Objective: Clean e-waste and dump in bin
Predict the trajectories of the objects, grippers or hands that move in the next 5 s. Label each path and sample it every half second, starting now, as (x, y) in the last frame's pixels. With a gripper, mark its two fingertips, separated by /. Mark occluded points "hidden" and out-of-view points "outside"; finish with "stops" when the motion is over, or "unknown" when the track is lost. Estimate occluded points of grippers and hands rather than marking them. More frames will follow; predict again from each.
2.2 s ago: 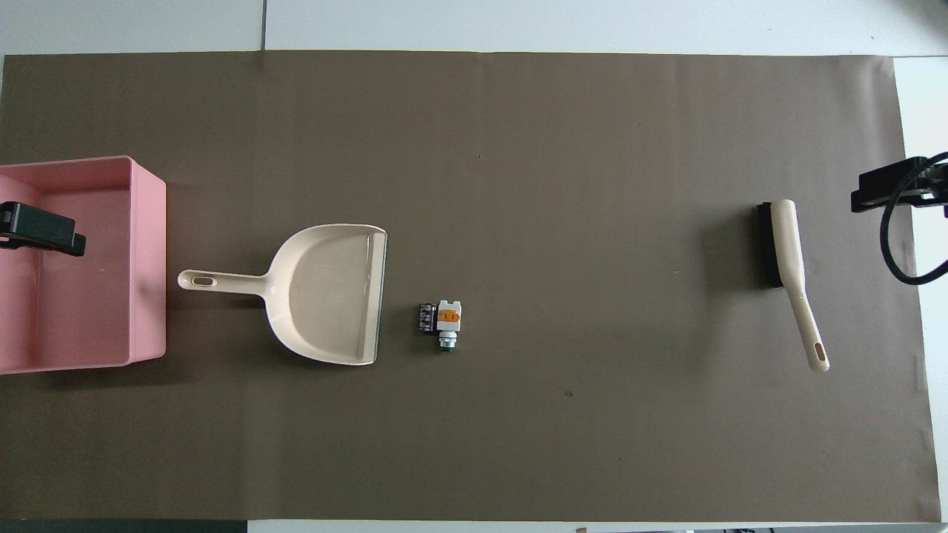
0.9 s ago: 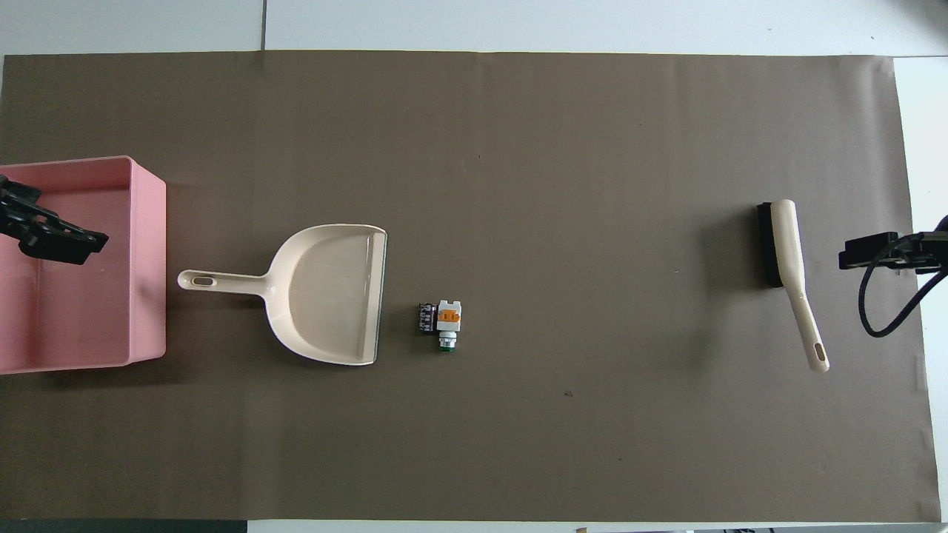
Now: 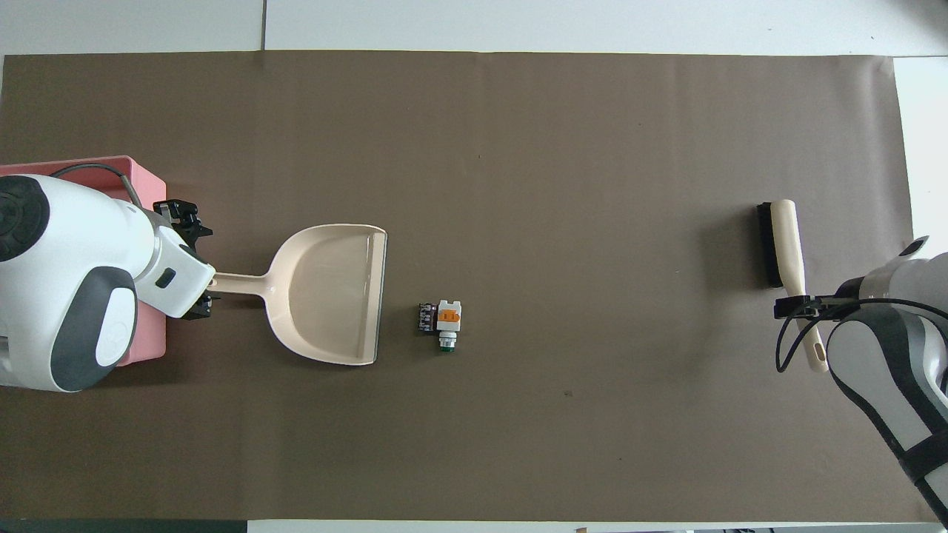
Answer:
beige dustpan: (308, 293) (308, 293) (308, 293) (307, 287) (300, 279) (302, 286) (323, 305) (329, 313) (331, 316) (332, 318) (324, 314)
beige hand brush with black bristles: (789, 275) (789, 275) (789, 275) (780, 265) (724, 260) (629, 280) (547, 316) (479, 339) (428, 353) (378, 369) (426, 356)
grey and orange push-button switch: (449, 324) (449, 324) (449, 324) (449, 324) (449, 324) (449, 324) (449, 324) (448, 324) (402, 334) (346, 347) (333, 343)
small black capacitor: (427, 317) (427, 317) (427, 317) (427, 317) (427, 317) (427, 317) (427, 317) (427, 317) (381, 315) (325, 313) (318, 309)
robot's left gripper: (207, 290)/(198, 231) (235, 300)/(232, 247) (241, 311)/(239, 260) (245, 301)/(243, 266) (242, 283)/(241, 264) (230, 285)/(232, 265) (257, 302)/(259, 282) (268, 313)/(270, 294) (267, 319)/(269, 299) (268, 318)/(270, 299) (261, 312)/(263, 293)
robot's right gripper: (834, 312)/(779, 310) (827, 313)/(778, 312) (810, 314)/(786, 314) (802, 314)/(788, 314) (751, 293)/(735, 293) (636, 322)/(619, 322) (555, 352)/(539, 352) (483, 372)/(469, 372) (424, 397)/(409, 398) (382, 403)/(367, 404) (417, 399)/(401, 400)

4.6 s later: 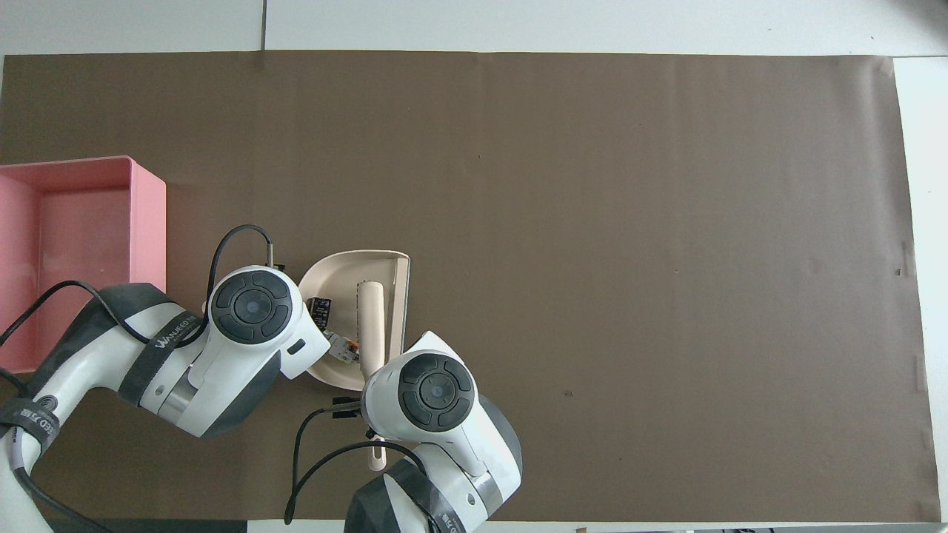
beige dustpan: (330, 318) (322, 313) (267, 285) (134, 253) (11, 258) (3, 265) (2, 265) (1, 262) (39, 261) (152, 272) (270, 294)
beige hand brush with black bristles: (373, 370) (442, 352) (647, 272) (768, 254) (786, 263) (781, 280) stops
grey and orange push-button switch: (339, 346) (331, 342) (275, 316) (148, 290) (14, 304) hidden (15, 295) (75, 284) hidden hidden hidden
small black capacitor: (320, 312) (317, 308) (271, 281) (136, 252) hidden hidden hidden (124, 286) hidden hidden hidden
robot's left gripper: (267, 317)/(269, 298) (257, 311)/(260, 292) (194, 284)/(196, 263) (46, 259)/(46, 236) outside outside outside outside outside (73, 268)/(78, 245) (197, 288)/(201, 268)
robot's right gripper: (382, 404)/(367, 405) (450, 390)/(433, 391) (666, 317)/(648, 316) (801, 296)/(783, 298) (804, 304)/(788, 304) (797, 319)/(782, 319) (805, 322)/(791, 323) (805, 323)/(790, 323) (806, 323)/(789, 324) (834, 307)/(784, 312) (862, 260)/(801, 268)

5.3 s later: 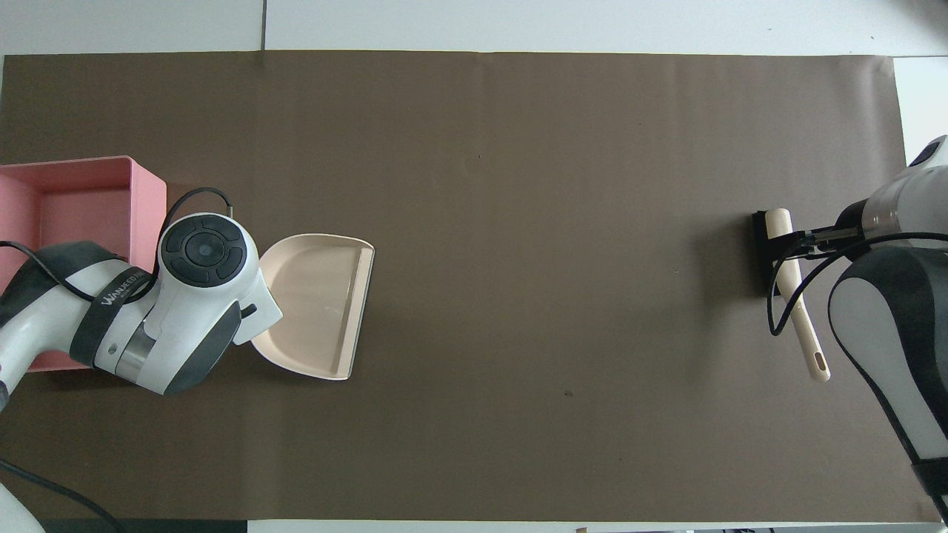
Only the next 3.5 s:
beige dustpan: (293, 302) (313, 308) stops
robot's left gripper: (217, 290)/(222, 271) (241, 299)/(246, 281) (246, 305)/(248, 278) (227, 325)/(224, 273) (195, 338)/(155, 291) (149, 307)/(85, 295) (48, 253)/outside (36, 247)/outside
robot's right gripper: (844, 244)/(776, 252) (936, 223)/(847, 225) outside/(879, 224) outside/(887, 225) outside/(876, 231) outside/(873, 231) outside/(871, 223) outside/(872, 223)

